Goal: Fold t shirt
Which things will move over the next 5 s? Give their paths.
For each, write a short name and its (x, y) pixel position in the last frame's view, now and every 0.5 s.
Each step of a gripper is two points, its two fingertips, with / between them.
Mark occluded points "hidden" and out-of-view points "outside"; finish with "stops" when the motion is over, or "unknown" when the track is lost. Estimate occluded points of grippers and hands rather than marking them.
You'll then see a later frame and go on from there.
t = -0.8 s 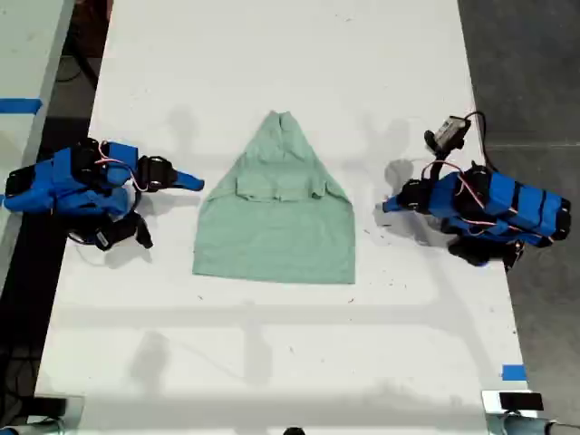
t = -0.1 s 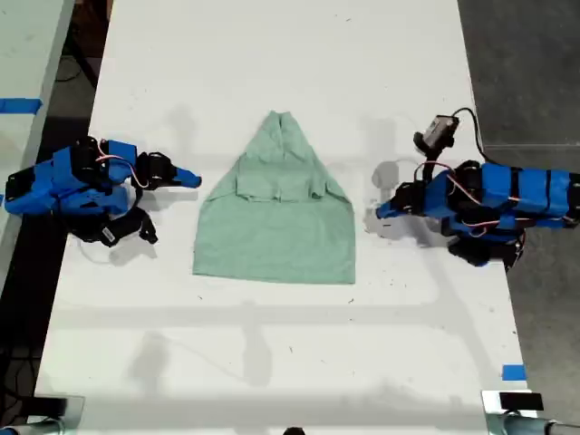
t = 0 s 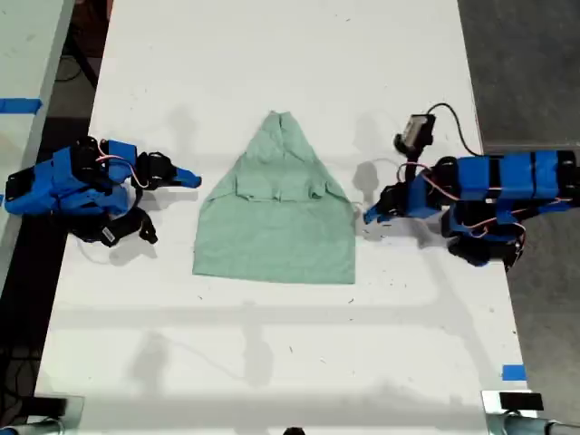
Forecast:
robot's left gripper: (199, 182)/(199, 182) (199, 182)/(199, 182) (199, 182)/(199, 182) (199, 182)/(199, 182) (199, 182)/(199, 182) (201, 200)/(202, 199) (202, 194)/(204, 194) (201, 188)/(204, 185) (201, 186)/(204, 183) (201, 186)/(204, 183) (201, 194)/(205, 192)
robot's right gripper: (374, 215)/(381, 216) (350, 230)/(358, 231) (340, 219)/(341, 219) (283, 228)/(293, 226) (359, 214)/(360, 214) (383, 218)/(386, 218) (385, 224)/(390, 225) stops

